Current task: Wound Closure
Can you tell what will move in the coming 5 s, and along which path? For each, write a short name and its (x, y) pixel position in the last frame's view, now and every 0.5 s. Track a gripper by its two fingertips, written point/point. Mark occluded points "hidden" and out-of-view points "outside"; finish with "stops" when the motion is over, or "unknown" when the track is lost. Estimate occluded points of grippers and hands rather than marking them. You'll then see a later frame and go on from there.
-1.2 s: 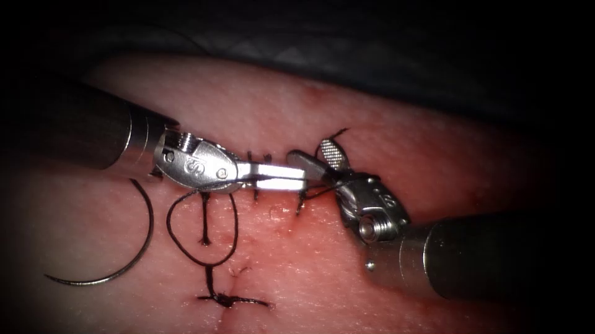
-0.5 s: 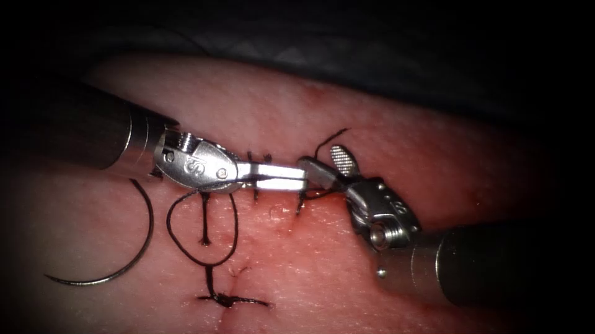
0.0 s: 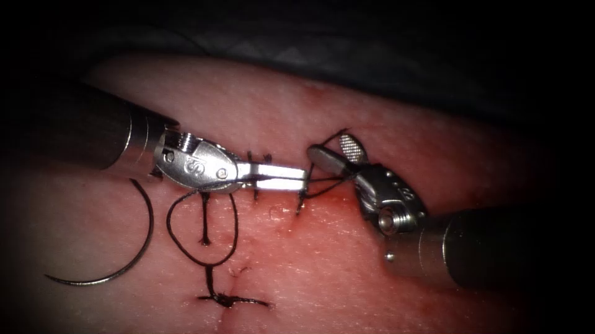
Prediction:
black suture thread: (233, 192) (234, 191) (234, 191) (235, 191) (236, 188) (240, 175) (248, 153) (256, 132) (259, 122) stops
left gripper: (305, 173)/(304, 186) (306, 173)/(304, 186) (306, 173)/(304, 186) (309, 173)/(307, 186) (314, 167)/(312, 180) (316, 134)/(315, 146) (322, 80)/(321, 90) (327, 29)/(327, 38) (326, 6)/(326, 9) (328, 0)/(328, 2) (330, 0)/(330, 6)
right gripper: (310, 148)/(343, 135) (315, 136)/(350, 124) (315, 130)/(337, 123) (319, 131)/(325, 127) (324, 142)/(329, 138) (325, 157)/(329, 152) (319, 171)/(323, 167) (310, 189)/(314, 185) (291, 211)/(296, 207) (281, 223)/(286, 219) (277, 234)/(281, 230)

